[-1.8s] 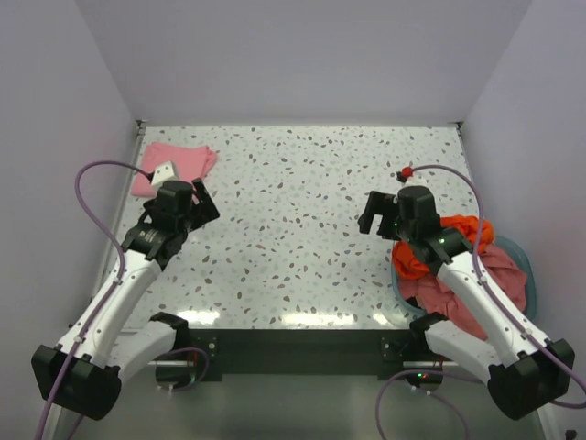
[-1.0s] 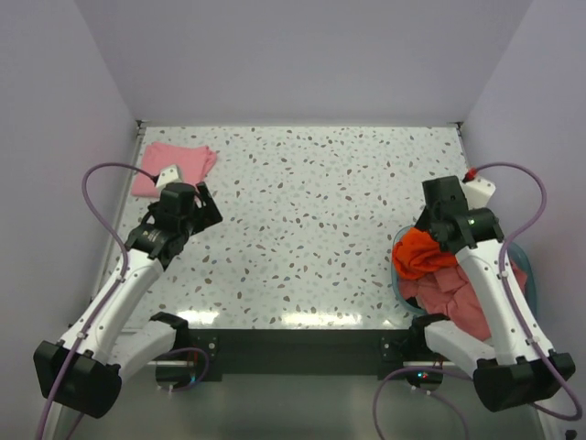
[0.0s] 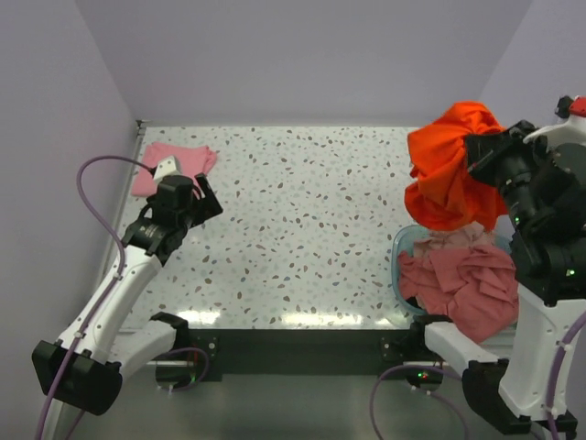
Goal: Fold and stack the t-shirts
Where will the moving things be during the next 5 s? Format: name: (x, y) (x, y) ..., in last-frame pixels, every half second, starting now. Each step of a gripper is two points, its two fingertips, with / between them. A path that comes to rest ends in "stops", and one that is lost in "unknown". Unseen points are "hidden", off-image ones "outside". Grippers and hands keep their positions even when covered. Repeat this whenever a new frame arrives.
orange t-shirt: (455, 167) (342, 206) (288, 225) (288, 225) (288, 225) (286, 226) (285, 226) (279, 194) (266, 170) (273, 194) (278, 226)
robot's left gripper: (186, 214)/(216, 200) (186, 205)/(216, 189) (192, 215)/(222, 200) (235, 216)/(256, 207) (250, 210)/(250, 210) (241, 201)/(241, 201) (237, 196)/(237, 196) (225, 131)/(225, 131) (146, 64)/(146, 64) (206, 35)/(206, 35) (229, 147)/(257, 142)
robot's right gripper: (467, 133)/(467, 133) (308, 135)/(310, 135) (353, 209)/(383, 212) (287, 213)/(315, 203) (271, 200)/(293, 188) (278, 201)/(287, 195) (287, 196)/(287, 196) (291, 150)/(291, 150) (321, 108)/(321, 108) (308, 66)/(308, 66) (326, 137)/(352, 137)

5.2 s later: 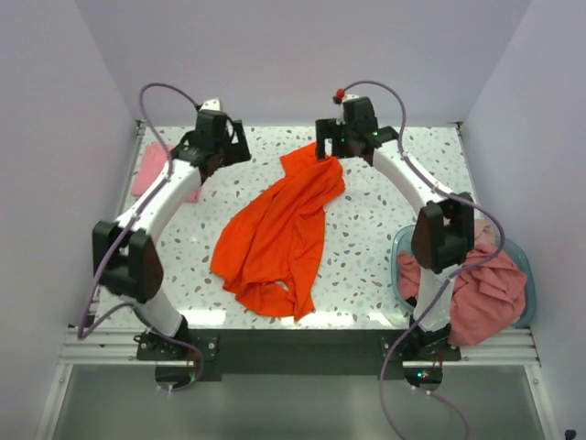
orange t-shirt: (278, 235) (278, 235) (291, 238) (309, 249) (309, 249) (309, 249) (309, 249) (306, 245) stops
robot's left gripper: (215, 160)/(245, 152) (228, 264)/(256, 255) (221, 242)/(249, 232) (220, 220)/(249, 211) (209, 257)/(234, 248) (226, 244)/(226, 244) (226, 232)/(226, 232) (223, 217)/(223, 217) (221, 207)/(221, 207) stops
robot's right gripper: (315, 154)/(343, 151) (270, 242)/(295, 232) (314, 275)/(343, 270) (327, 279)/(356, 277) (319, 175)/(348, 178) (329, 159)/(353, 157) (334, 166)/(353, 162) (342, 163)/(342, 163) (345, 145)/(348, 144) (336, 155)/(354, 153) (337, 151)/(349, 150)

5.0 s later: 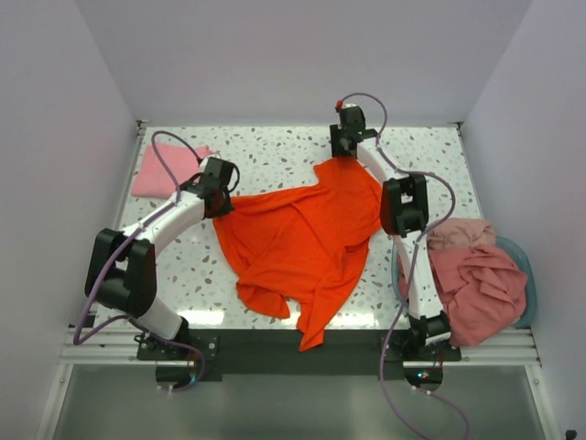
orange t-shirt: (305, 241) (304, 240) (295, 175) (289, 147) (302, 210) (304, 237) (295, 242) (289, 245) (293, 239) (300, 215) (301, 215)
robot's left gripper: (222, 210)/(222, 210) (223, 197)/(223, 197) (196, 140)/(196, 140) (100, 101)/(100, 101) (105, 109)/(105, 109) (199, 171)/(228, 164) (199, 167)/(229, 157) (212, 184)/(240, 177) (221, 180)/(247, 174) (232, 162)/(258, 156) (206, 165)/(235, 155)
robot's right gripper: (337, 151)/(349, 150) (347, 158)/(347, 158) (398, 81)/(398, 81) (486, 68)/(486, 68) (500, 65)/(500, 65) (367, 121)/(369, 121) (348, 158)/(376, 157) (331, 175)/(358, 176) (333, 168)/(359, 169) (343, 146)/(367, 148) (333, 138)/(360, 132)

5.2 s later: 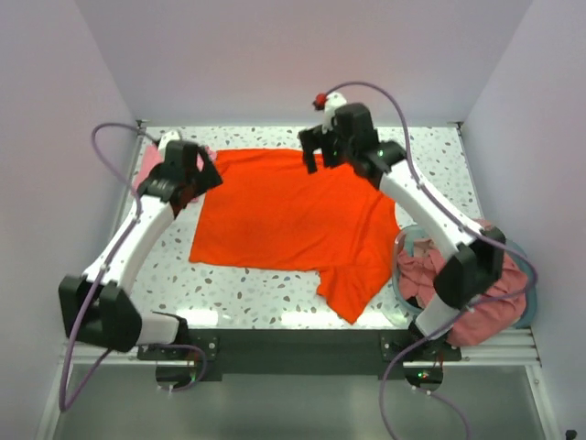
orange t-shirt: (301, 215) (301, 215) (301, 215) (301, 215) (301, 215) (301, 215) (301, 209) (300, 200) (300, 193) stops
robot's left gripper: (185, 194)/(214, 178) (179, 270)/(203, 250) (182, 275)/(200, 258) (190, 263)/(194, 258) (194, 256)/(194, 256) (193, 258)/(193, 258) (198, 246)/(198, 246) (201, 218)/(201, 218) (200, 201)/(200, 201) (188, 209)/(207, 188) (208, 213)/(230, 195)
robot's right gripper: (305, 160)/(335, 148) (302, 261)/(330, 246) (309, 276)/(339, 261) (320, 298)/(348, 281) (341, 322)/(358, 310) (352, 314)/(352, 314) (355, 262)/(355, 262) (362, 214)/(362, 214) (357, 174)/(357, 174) (346, 173)/(363, 169) (337, 209)/(366, 208)

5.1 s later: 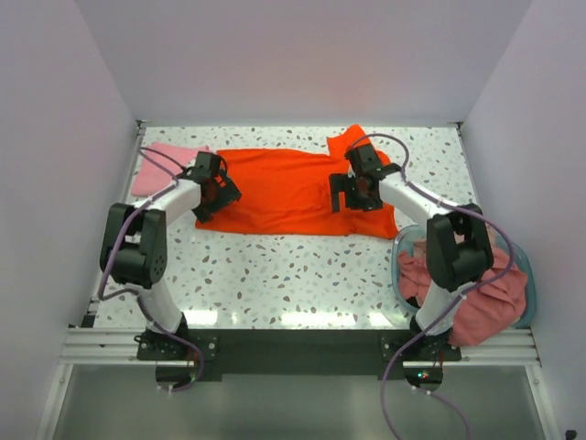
orange t-shirt: (300, 191) (300, 200) (294, 222) (290, 229) (289, 230) (289, 230) (289, 230) (289, 230) (289, 230) (289, 233) (288, 240)
robot's left gripper: (213, 217)/(236, 199) (212, 230)/(235, 213) (201, 260)/(224, 241) (189, 241)/(214, 221) (198, 194)/(220, 178) (207, 192)/(223, 180) (207, 189)/(220, 178) (211, 189)/(211, 189) (211, 194)/(211, 194) (207, 203)/(207, 203) (202, 217)/(202, 217)
robot's right gripper: (334, 211)/(363, 209) (342, 238)/(370, 236) (343, 267)/(372, 265) (336, 229)/(367, 226) (327, 173)/(356, 173) (328, 160)/(356, 159) (322, 157)/(348, 154) (318, 155)/(338, 152) (331, 158)/(331, 158) (341, 161)/(341, 161) (355, 187)/(355, 187)

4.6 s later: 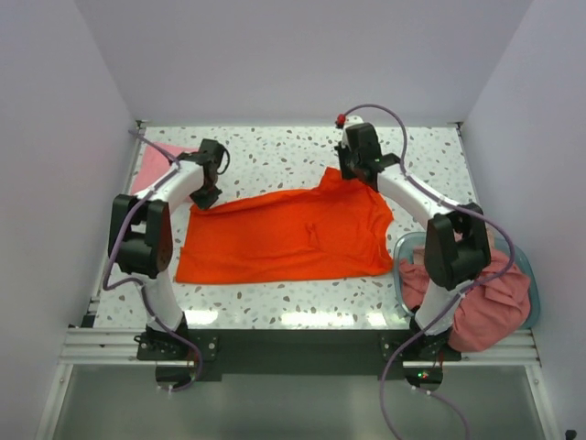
orange t-shirt: (289, 234) (288, 243) (285, 248) (285, 248) (284, 248) (282, 248) (282, 249) (282, 249) (277, 235) (279, 215) (288, 215)
robot's left gripper: (205, 208)/(205, 208) (200, 219)/(200, 219) (195, 238)/(202, 232) (181, 234)/(205, 214) (198, 235)/(223, 218) (189, 245)/(213, 227) (186, 243)/(210, 225) (184, 242)/(208, 224) (186, 257)/(210, 238) (230, 271)/(253, 251) (291, 299)/(315, 280)
robot's right gripper: (344, 168)/(344, 168) (358, 193)/(358, 193) (359, 226)/(362, 225) (340, 238)/(369, 234) (312, 240)/(339, 238) (297, 276)/(321, 266) (317, 243)/(346, 238) (324, 263)/(352, 258) (316, 222)/(342, 218) (291, 167)/(310, 159) (275, 153)/(293, 153)

